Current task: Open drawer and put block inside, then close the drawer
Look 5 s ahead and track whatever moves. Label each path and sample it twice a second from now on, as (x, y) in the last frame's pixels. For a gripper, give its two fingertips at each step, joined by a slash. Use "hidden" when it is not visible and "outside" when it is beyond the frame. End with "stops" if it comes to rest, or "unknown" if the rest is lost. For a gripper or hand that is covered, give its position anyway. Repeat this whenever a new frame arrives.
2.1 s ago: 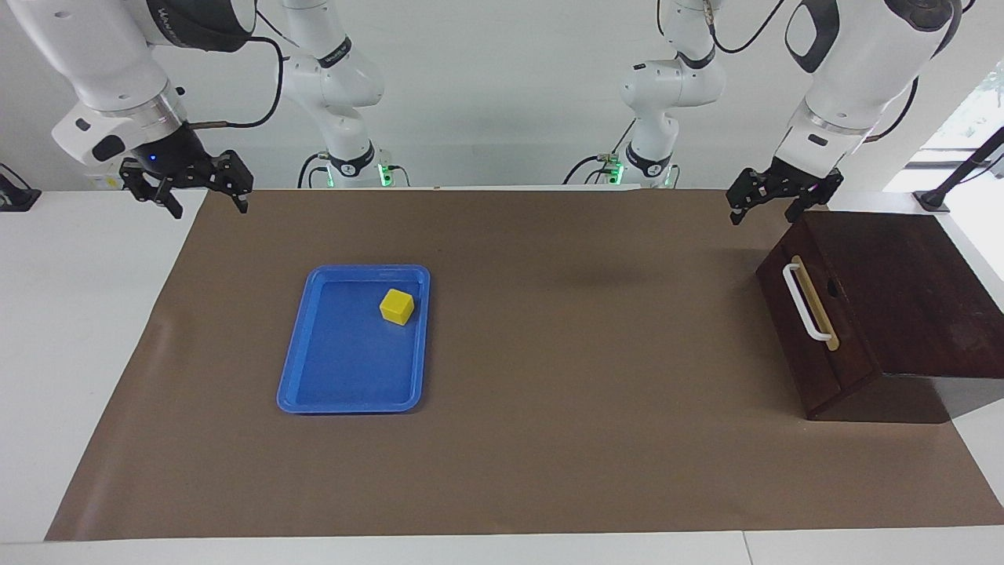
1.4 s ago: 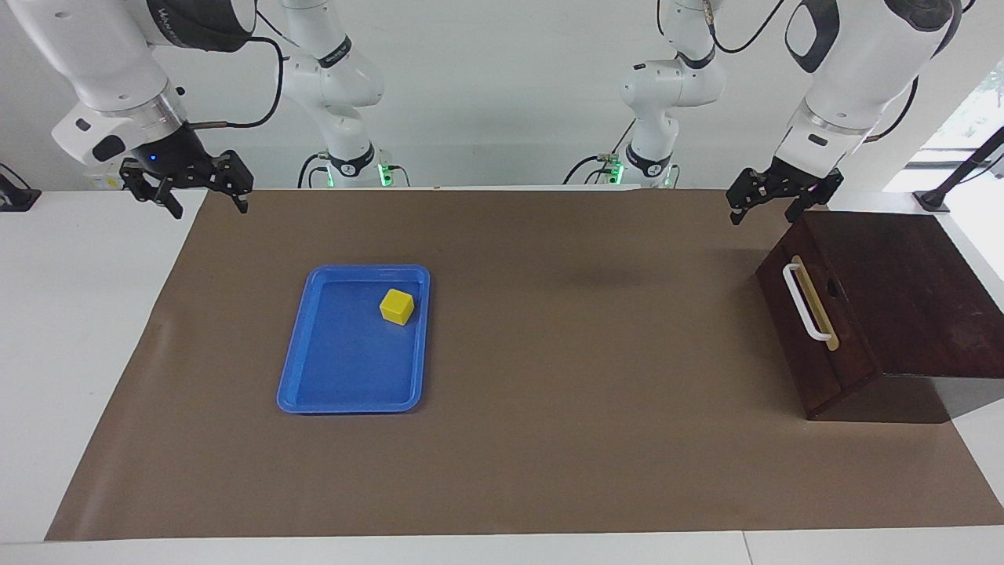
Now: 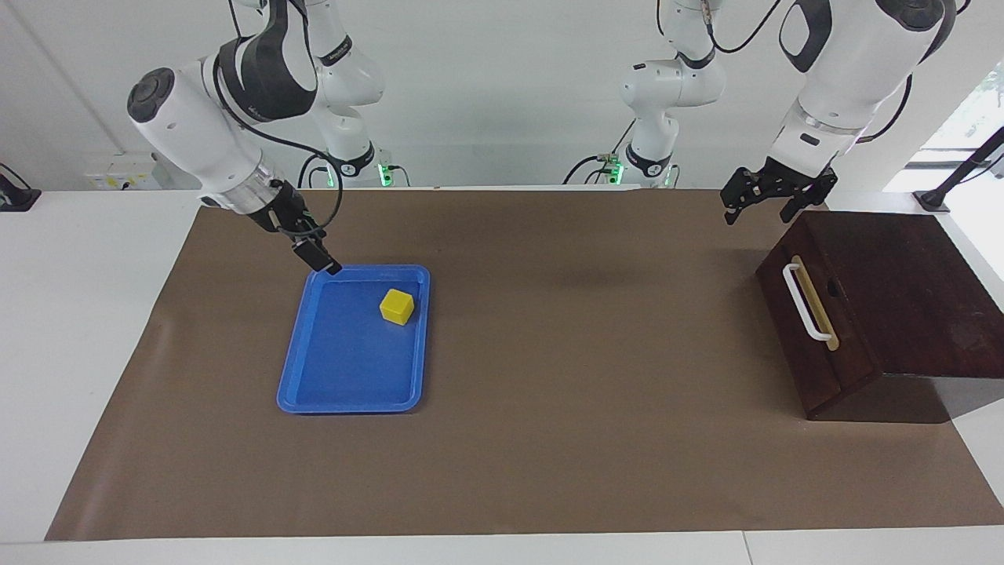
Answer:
yellow block: (397, 306) (397, 306) (397, 306) (397, 306) (397, 306) (397, 306) (397, 306) (399, 308) (402, 309) (410, 301) (428, 274)
wooden drawer with white handle: (847, 304) (847, 304) (847, 304) (847, 304) (847, 304) (847, 304) (847, 304) (847, 304) (847, 304) (843, 305) (825, 306)
robot's left gripper: (730, 221)/(781, 219) (727, 230)/(783, 227) (733, 256)/(790, 251) (732, 286)/(785, 279) (749, 300)/(801, 293) (752, 312)/(803, 306) (759, 316)/(811, 310) (764, 319)/(815, 311) (759, 323)/(810, 315) (751, 324)/(801, 317) (733, 326)/(783, 319)
robot's right gripper: (334, 247)/(344, 280) (379, 292)/(369, 327) (396, 281)/(384, 317) (397, 274)/(383, 307) (398, 281)/(382, 312) (403, 284)/(388, 316) (401, 288)/(386, 319) (401, 298)/(393, 316) (403, 304)/(394, 322) (413, 292)/(409, 312) (423, 263)/(423, 285)

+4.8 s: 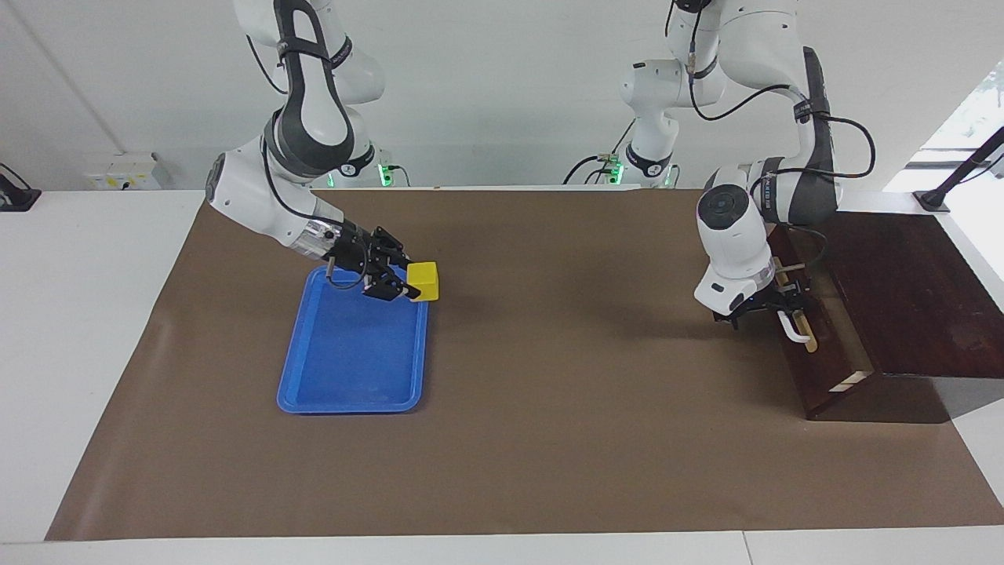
yellow block: (422, 281) (439, 260) (467, 253) (475, 252) (472, 253) (471, 254) (471, 254) (478, 250) (491, 247) (497, 246) (525, 245)
wooden drawer with white handle: (831, 306) (813, 305) (797, 303) (790, 303) stops
robot's left gripper: (739, 326)/(789, 318) (719, 324)/(768, 318) (698, 318)/(746, 313) (696, 318)/(744, 313) (693, 318)/(741, 313) (690, 315)/(739, 310) (665, 296)/(716, 289) (609, 291)/(654, 272) (580, 296)/(602, 259) (582, 306)/(577, 263) (569, 300)/(561, 257)
robot's right gripper: (419, 274)/(419, 295) (435, 250)/(435, 274) (468, 242)/(470, 267) (469, 243)/(471, 267) (468, 244)/(469, 268) (466, 244)/(468, 269) (466, 245)/(468, 269) (474, 241)/(476, 265) (487, 239)/(489, 263) (508, 236)/(510, 260) (521, 235)/(523, 258)

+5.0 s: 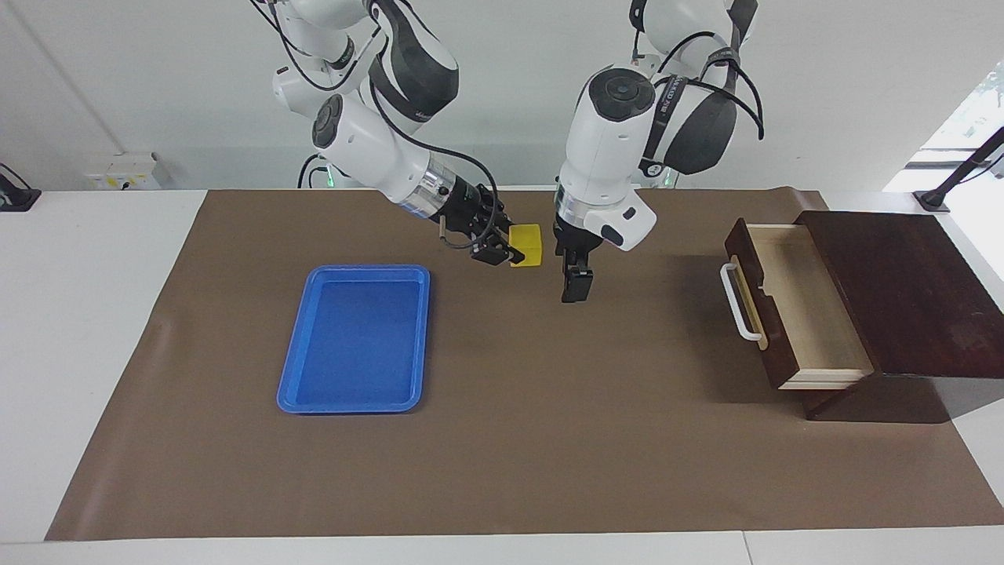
yellow block: (524, 245) (533, 244) (537, 248) (538, 252) (538, 253) (538, 253) (538, 251) (538, 251) (537, 250) (552, 255) (640, 268)
robot's left gripper: (569, 301)/(562, 257) (564, 298)/(557, 255) (564, 292)/(557, 249) (555, 285)/(549, 242) (558, 270)/(552, 228) (556, 269)/(550, 227) (551, 267)/(547, 228) (550, 266)/(547, 241) (549, 266)/(546, 241) (553, 268)/(550, 243) (644, 288)/(641, 262)
robot's right gripper: (519, 236)/(521, 259) (528, 234)/(531, 257) (529, 236)/(532, 259) (532, 243)/(534, 266) (532, 243)/(535, 266) (532, 243)/(535, 266) (532, 242)/(535, 265) (533, 241)/(535, 265) (530, 234)/(533, 269) (513, 236)/(514, 277) (402, 251)/(404, 292)

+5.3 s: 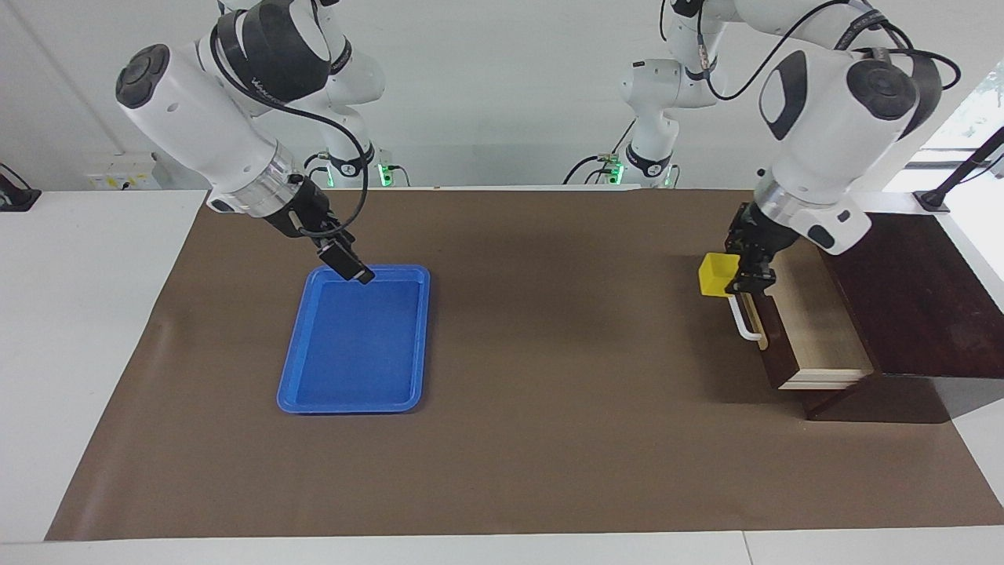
yellow block: (718, 275) (780, 274) (794, 280) (804, 286) (800, 291) (791, 292) stops
robot's left gripper: (731, 290)/(727, 264) (817, 289)/(812, 263) (822, 295)/(815, 270) (820, 302)/(812, 279) (813, 304)/(804, 281) (803, 306)/(795, 282) (797, 307)/(790, 284) (815, 307)/(800, 268) (767, 297)/(753, 256) (739, 311)/(727, 271) (766, 318)/(752, 279)
robot's right gripper: (354, 245)/(371, 279) (277, 237)/(322, 253) (201, 215)/(262, 216) (202, 177)/(260, 175) (208, 208)/(264, 207) (198, 207)/(255, 207) stops

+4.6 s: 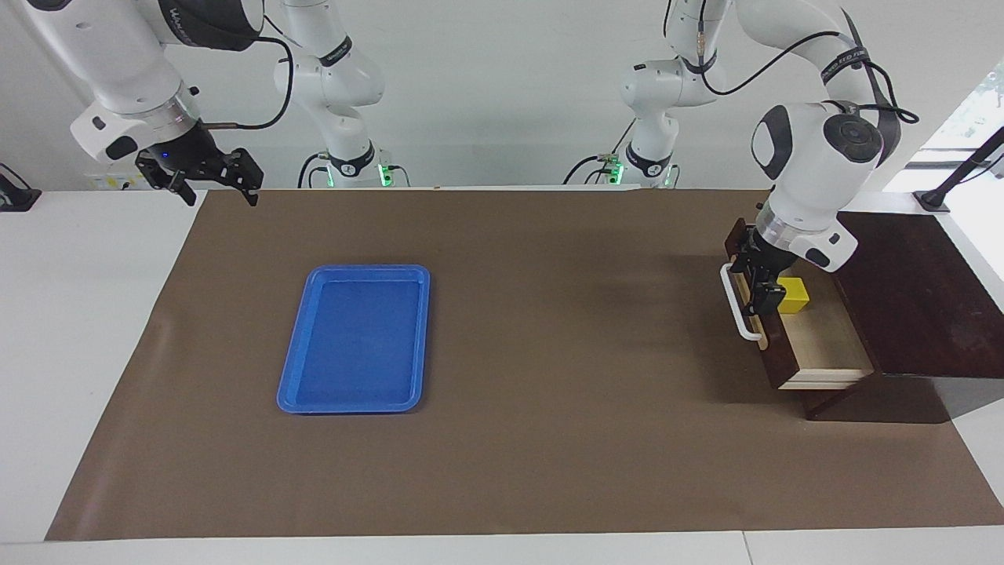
wooden drawer with white handle: (788, 303) (793, 301) (822, 303) (847, 304) stops
robot's left gripper: (747, 313)/(735, 273) (768, 317)/(755, 279) (819, 314)/(804, 276) (833, 311)/(817, 274) (815, 297)/(810, 258) (806, 278)/(822, 246) (792, 272)/(826, 249) (774, 256)/(816, 244) (766, 250)/(810, 239) (768, 243)/(814, 236) (761, 236)/(809, 230)

